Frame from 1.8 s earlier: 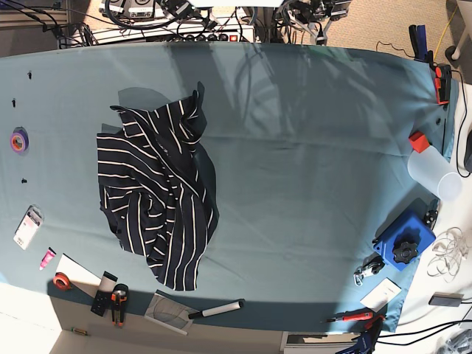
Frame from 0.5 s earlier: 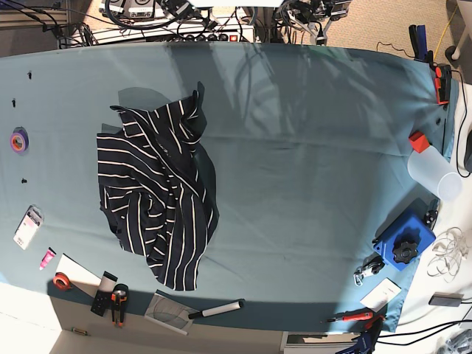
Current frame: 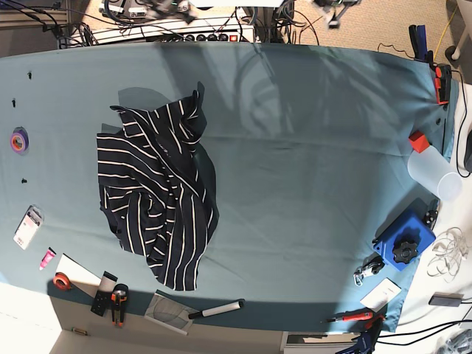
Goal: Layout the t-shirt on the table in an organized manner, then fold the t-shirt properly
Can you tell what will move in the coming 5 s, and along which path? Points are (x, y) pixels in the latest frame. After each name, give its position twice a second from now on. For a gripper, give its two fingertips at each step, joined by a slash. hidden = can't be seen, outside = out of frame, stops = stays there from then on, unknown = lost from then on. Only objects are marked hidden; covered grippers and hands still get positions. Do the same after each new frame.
robot's left gripper: (316, 4)/(316, 4) outside outside (367, 19)/(366, 19) (367, 63)/(366, 63) (368, 84)/(367, 84) (376, 86)/(349, 78) (373, 86)/(346, 78) (373, 89)/(346, 80) (374, 96)/(347, 87) (374, 96)/(347, 87)
robot's right gripper: outside outside outside (99, 40)/(99, 41) (75, 91)/(74, 91) (62, 96)/(58, 98) (129, 97)/(111, 105) (177, 102)/(160, 111) (175, 107)/(159, 115) (184, 111)/(184, 111) (183, 141)/(182, 141)

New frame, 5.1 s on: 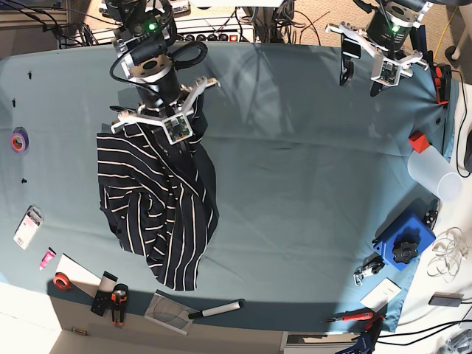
black striped t-shirt: (159, 188) (159, 188) (159, 188) (159, 188) (159, 188) (159, 188) (162, 188) (188, 192) (227, 203) (205, 207) (161, 194)
robot's left gripper: (374, 96)/(347, 87) (315, 97)/(285, 76) (311, 108)/(280, 92) stops
robot's right gripper: (182, 140)/(181, 140) (156, 120)/(143, 125) (165, 104)/(153, 110) (174, 105)/(155, 114) (195, 104)/(174, 113) (189, 112)/(184, 114) (207, 125)/(205, 126) (251, 170)/(249, 171) (290, 237)/(287, 238) (195, 282)/(192, 283) (111, 245)/(109, 245)

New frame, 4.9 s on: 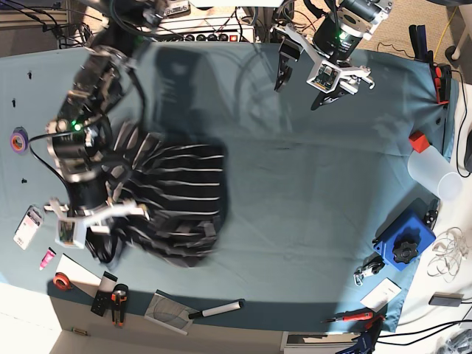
black striped t-shirt: (162, 195) (156, 193) (174, 195) (210, 197) (218, 198) (219, 198) (219, 198) (219, 198) (219, 199) (219, 199) (218, 195)
robot's left gripper: (312, 109)/(280, 92) (315, 110)/(283, 94) (417, 113)/(389, 113) (439, 109)/(411, 113) (439, 109)/(411, 113) (365, 140)/(336, 126) (304, 144)/(285, 119) (261, 146)/(251, 122) (265, 169)/(255, 147) (277, 174)/(276, 172) (336, 204)/(334, 203)
robot's right gripper: (116, 253)/(114, 253) (133, 248)/(130, 249) (258, 223)/(256, 225) (342, 241)/(341, 243) (339, 235)/(330, 249) (233, 294)/(218, 300) (118, 236)/(105, 235) (104, 189)/(92, 187) (88, 150)/(78, 146) (84, 148)/(74, 144) (96, 156)/(85, 154)

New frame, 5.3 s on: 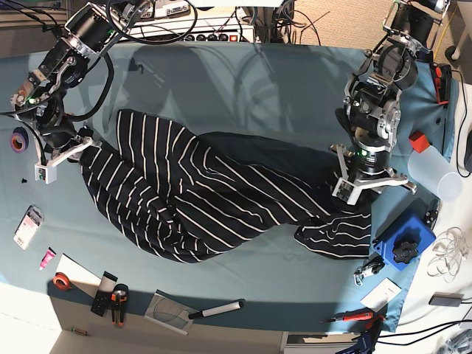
black striped t-shirt: (218, 193) (218, 193) (219, 192) (219, 192) (219, 192) (225, 193) (232, 196) (236, 199) stops
robot's left gripper: (370, 209)/(368, 208) (384, 218)/(357, 211) (347, 206)/(319, 194) (223, 136)/(212, 109) (196, 160)/(191, 136) (231, 178)/(230, 176) (299, 205)/(298, 203) (340, 210)/(328, 200) (301, 190)/(287, 178) (271, 149)/(258, 133) (281, 155)/(255, 126)
robot's right gripper: (96, 156)/(85, 154) (97, 158)/(87, 155) (96, 156)/(86, 154) (61, 148)/(51, 144) (52, 139)/(42, 135) stops

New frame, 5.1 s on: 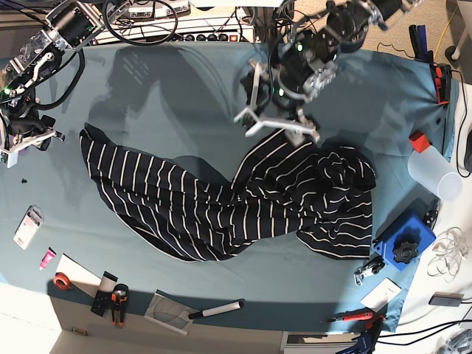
black striped t-shirt: (237, 200) (237, 200) (237, 200) (237, 200) (237, 200) (237, 200) (237, 199) (233, 192) (225, 178) (218, 164) (228, 179)
robot's left gripper: (279, 145)/(253, 117) (279, 143)/(260, 120) (289, 157)/(270, 138) (285, 153)/(279, 148) (285, 153)/(280, 148) (285, 153)/(280, 148) (285, 153)/(280, 148) (298, 151)/(296, 150) (309, 135)/(308, 133) (324, 102)/(322, 101) (337, 169)/(334, 168)
robot's right gripper: (52, 141)/(42, 136) (53, 139)/(44, 134) (67, 124)/(58, 121) (79, 124)/(70, 121) (90, 132)/(75, 129) (96, 139)/(79, 135) (100, 137)/(87, 135) (75, 145)/(74, 145) (46, 178)/(44, 178) (12, 145)/(11, 144) (56, 189)/(54, 189)

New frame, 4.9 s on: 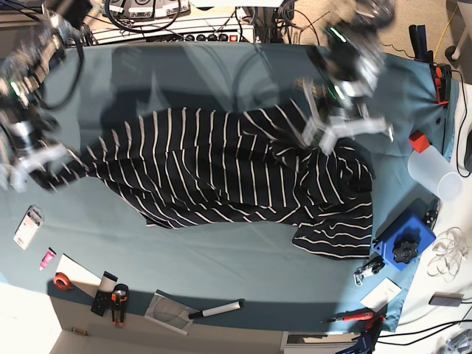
black striped t-shirt: (229, 173) (229, 215) (235, 287) (220, 318) (237, 295) (247, 257) (245, 225) (240, 190) (224, 171) (221, 167) (221, 168)
robot's left gripper: (336, 151)/(333, 150) (344, 246)/(342, 245) outside outside (409, 319)/(407, 319) (382, 208)/(380, 207) (404, 172)/(402, 171) (397, 100)/(395, 99) (387, 66)/(385, 65) (390, 52)/(388, 51) (389, 98)/(387, 96)
robot's right gripper: (51, 176)/(50, 175) (58, 259)/(56, 258) outside outside (82, 338)/(81, 337) (123, 237)/(122, 236) (96, 232)/(95, 232) (93, 146)/(92, 146) (53, 103)/(52, 103) (55, 97)/(54, 97) (53, 103)/(52, 103)

